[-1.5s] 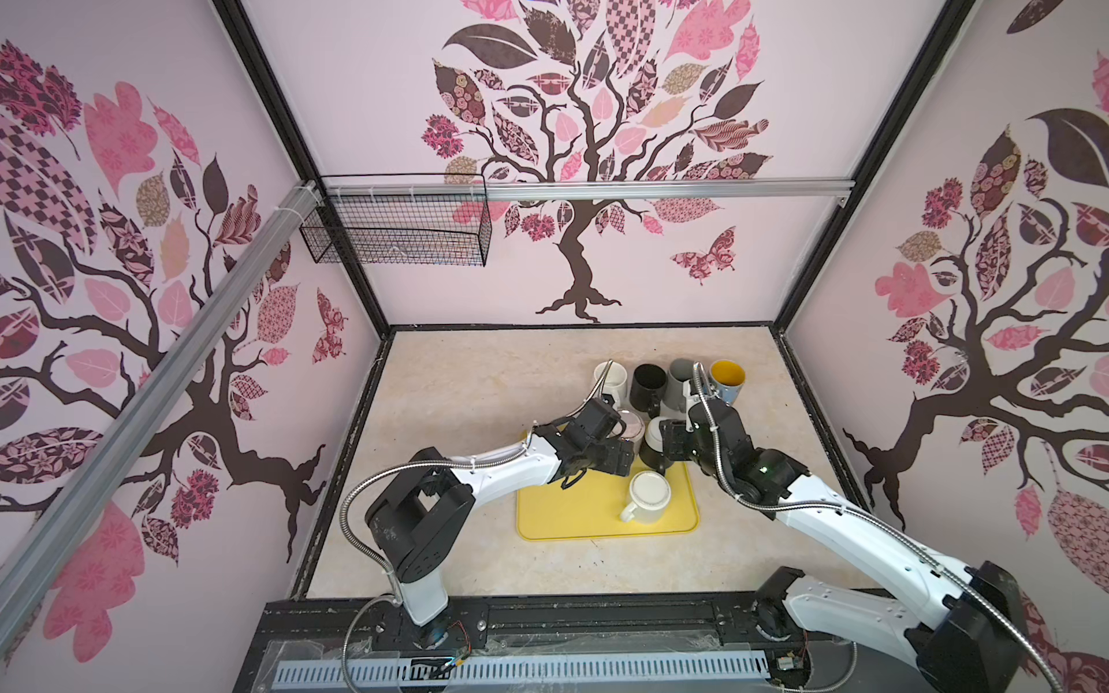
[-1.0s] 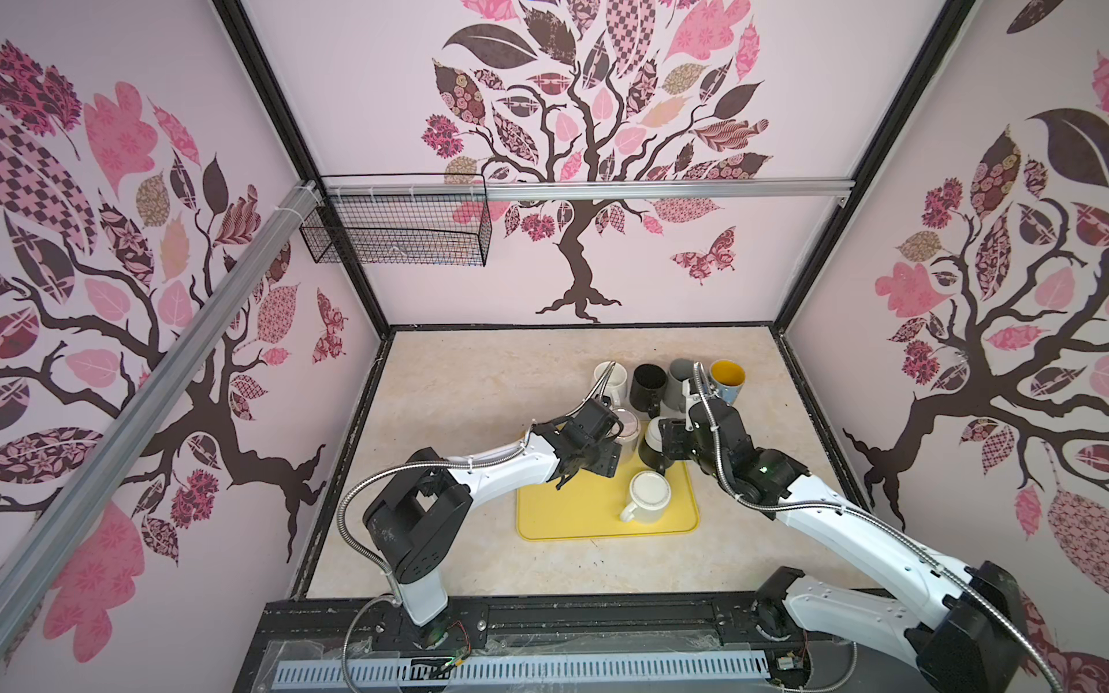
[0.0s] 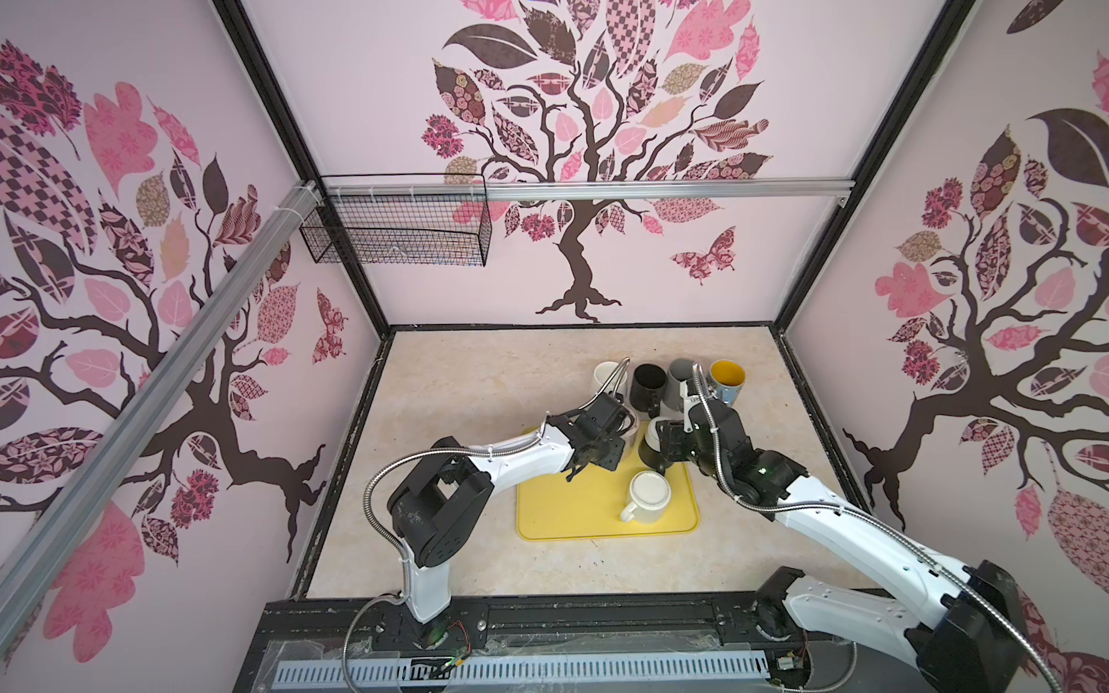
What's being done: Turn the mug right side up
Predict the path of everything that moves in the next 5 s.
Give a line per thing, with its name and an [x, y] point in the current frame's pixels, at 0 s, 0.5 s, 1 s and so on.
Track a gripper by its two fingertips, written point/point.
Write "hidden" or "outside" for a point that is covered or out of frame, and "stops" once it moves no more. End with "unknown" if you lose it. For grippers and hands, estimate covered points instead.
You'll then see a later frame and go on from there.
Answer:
pale pink mug with purple interior: [624, 435] [614, 427] [605, 419] [586, 398] [582, 388] [598, 388] [606, 388] [613, 388] [608, 386] stops
left gripper: [613, 456]/[608, 450] [606, 451]/[600, 447] [598, 447]/[593, 444] [580, 431]/[575, 428] [587, 419]/[580, 414] [601, 418]/[594, 412] [608, 418]/[601, 413] [613, 419]/[606, 414] [610, 418]/[602, 413] stops
right gripper: [659, 435]/[662, 421] [655, 438]/[659, 425] [652, 442]/[657, 430] [627, 445]/[638, 437] [620, 444]/[632, 437] [617, 438]/[629, 431] [614, 430]/[626, 424] [613, 420]/[625, 415] [612, 417]/[622, 412] stops

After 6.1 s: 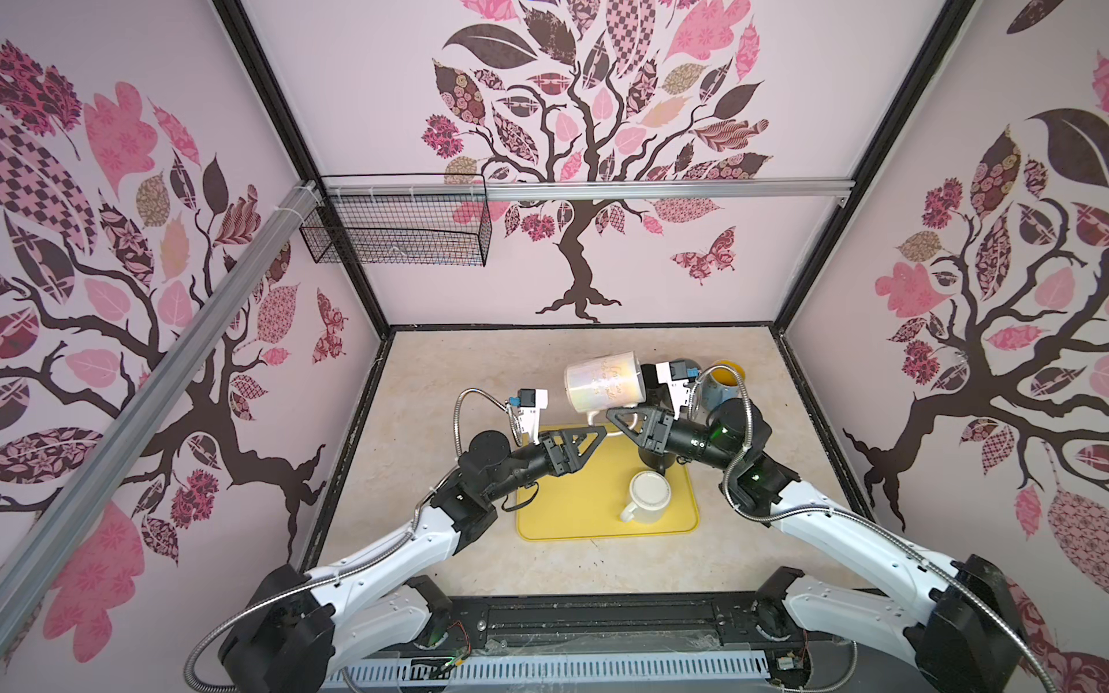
pale pink mug with purple interior: [603, 385] [591, 381] [580, 377] [572, 373] [577, 375] [576, 381] stops
left gripper: [607, 431]/[593, 428] [575, 447]/[565, 440] [550, 460]/[543, 451] [553, 465]/[546, 456] [554, 466]/[548, 457] [554, 467]/[548, 458] [555, 468]/[548, 460] [556, 469]/[549, 461] [560, 477]/[553, 469] [589, 499]/[581, 489] [624, 523]/[615, 511]
right gripper: [607, 414]/[613, 409] [592, 409]/[598, 405] [577, 404]/[583, 400] [567, 397]/[572, 393] [575, 397]/[580, 393] [575, 401]/[580, 397] [575, 404]/[582, 400] [574, 405]/[585, 399] [580, 412]/[591, 402] [608, 432]/[618, 421] [641, 454]/[650, 442]

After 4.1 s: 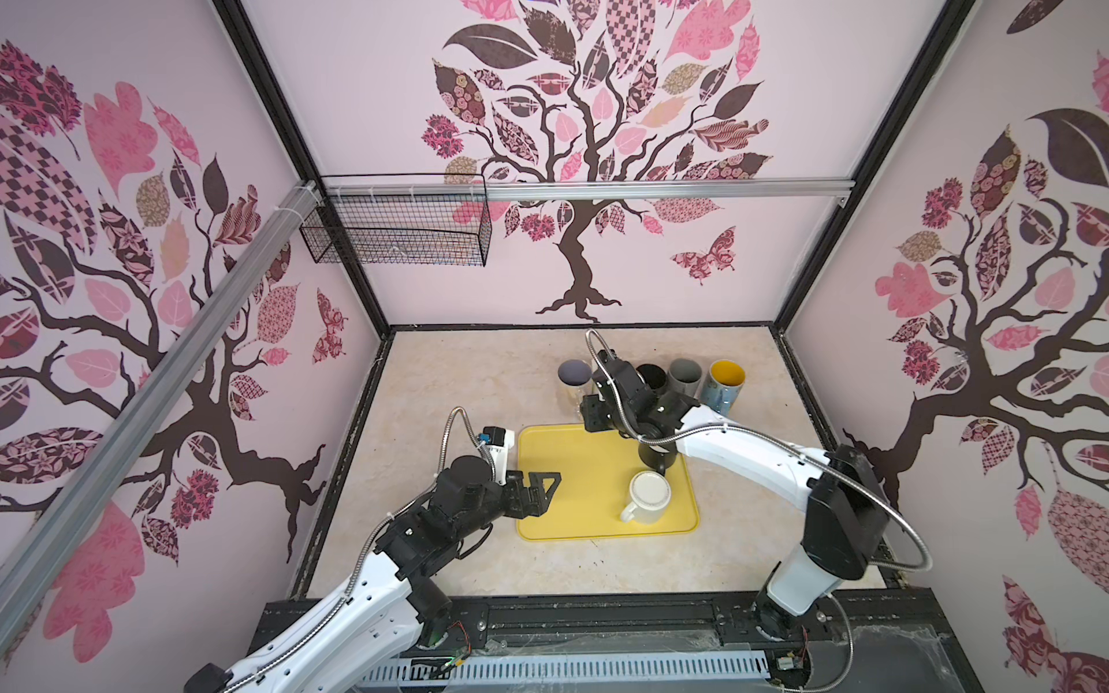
white mug with red interior: [648, 497] [648, 497] [648, 497] [648, 497] [648, 497] [648, 497] [649, 496] [650, 495] [648, 492] [641, 480] [617, 442]
left gripper: [561, 480]/[554, 471] [596, 504]/[588, 493] [627, 522]/[617, 510] [637, 518]/[625, 506] [636, 519]/[622, 508] [635, 517]/[625, 509] [634, 515]/[627, 509] [634, 513]/[629, 509] [633, 510]/[628, 507] [629, 501]/[623, 497] [611, 468]/[606, 463]
right gripper: [582, 414]/[593, 404] [615, 436]/[624, 425] [645, 455]/[653, 442] [659, 458]/[665, 446] [659, 461]/[665, 449] [659, 460]/[665, 447] [659, 460]/[666, 448] stops

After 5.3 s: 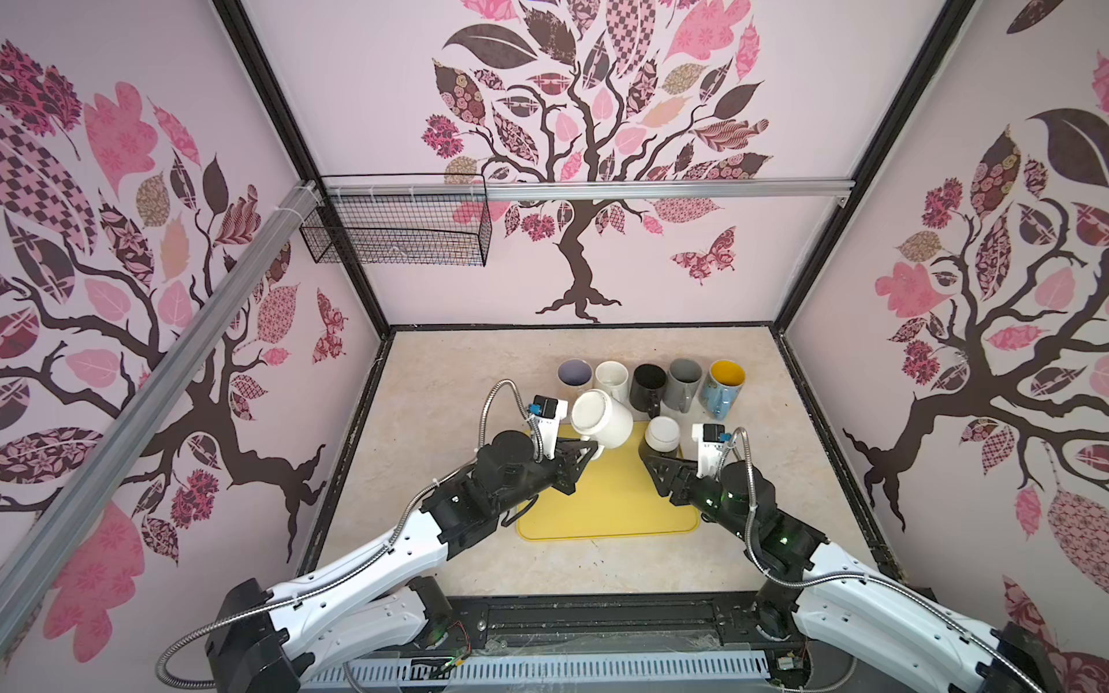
white mug with red interior: [601, 419] [627, 412] [634, 414] [631, 404] [628, 401] [622, 399] [611, 405] [602, 416] [584, 414] [559, 402] [541, 392]
left gripper: [598, 447]/[593, 442] [620, 442]/[613, 437] [627, 444]/[620, 438] [624, 435]/[617, 430] [622, 435]/[611, 430] [614, 438]/[601, 434] [596, 445]/[583, 440] [574, 471]/[564, 463] [560, 486]/[552, 476] [555, 491]/[547, 481] [550, 494]/[544, 485]
right gripper: [646, 463]/[659, 456] [636, 450]/[650, 447] [638, 447]/[650, 442] [631, 437]/[640, 432] [626, 431]/[633, 427] [621, 429]/[628, 425] [613, 433]/[619, 429] [606, 441]/[612, 437] [589, 438]/[594, 433] [562, 424]/[567, 420] [543, 413]/[548, 409]

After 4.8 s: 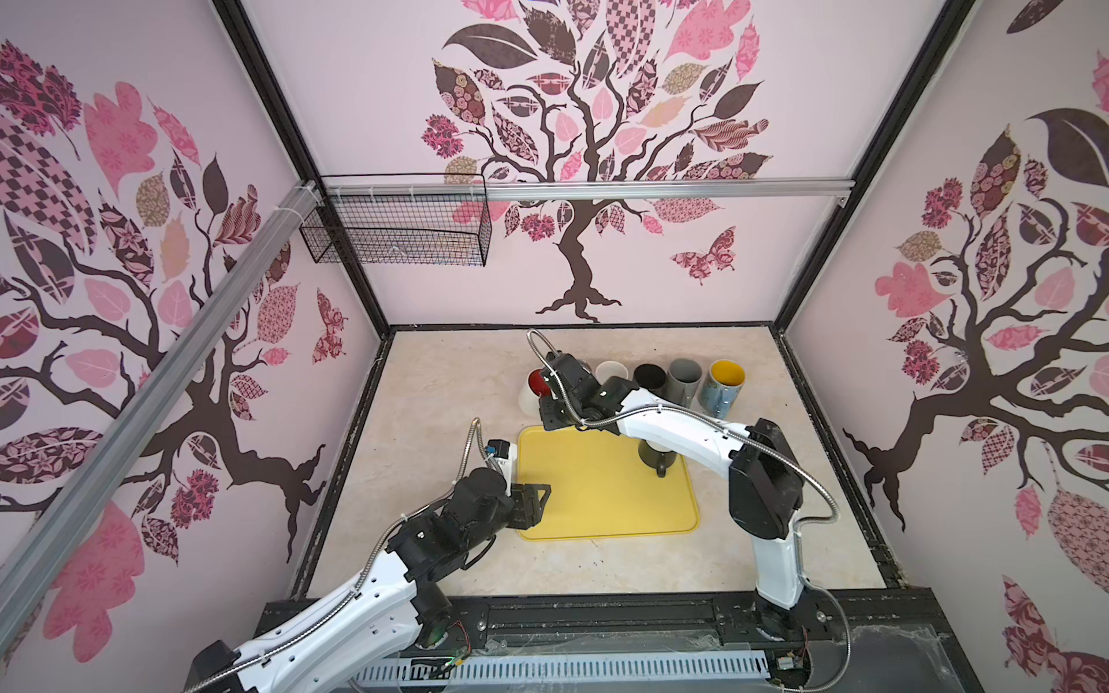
right gripper: [544, 414]/[549, 411] [541, 411]/[546, 407] [542, 412]/[548, 409] [540, 413]/[551, 408] [544, 416]/[557, 409] [561, 425]/[573, 414] [607, 436]/[617, 424] [649, 457]/[661, 447] [655, 471]/[669, 466] stops

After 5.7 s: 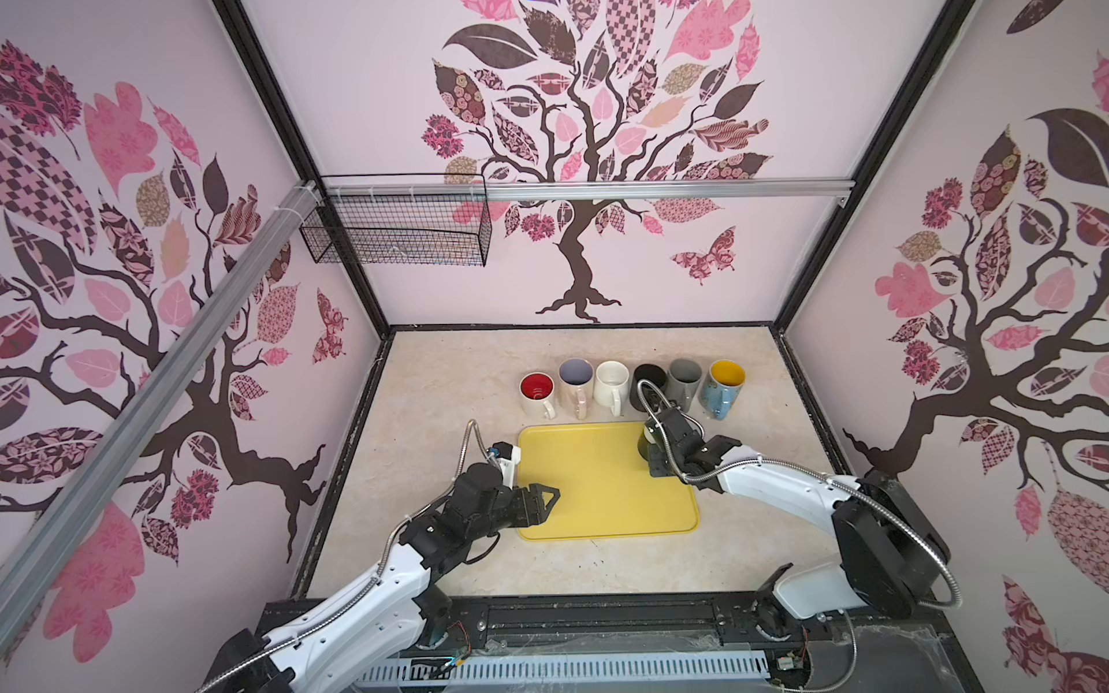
black mug with white base: [659, 445] [657, 444] [657, 444] [654, 441] [639, 439] [615, 430] [603, 419] [593, 411] [586, 410] [580, 411] [574, 412]
left gripper: [560, 495]/[553, 487] [561, 495]/[554, 487] [561, 495]/[554, 487] [560, 493]/[553, 484] [560, 482]/[551, 475] [564, 464]/[552, 460] [569, 455]/[556, 453] [574, 449]/[560, 447] stops
right gripper: [655, 470]/[665, 468] [655, 468]/[660, 466] [655, 468]/[660, 466] [654, 467]/[659, 464] [639, 465]/[645, 461] [615, 454]/[621, 449] [602, 445]/[609, 440] [592, 438]/[599, 433] [585, 437]/[592, 432] [578, 439]/[585, 434] [572, 440]/[579, 435]

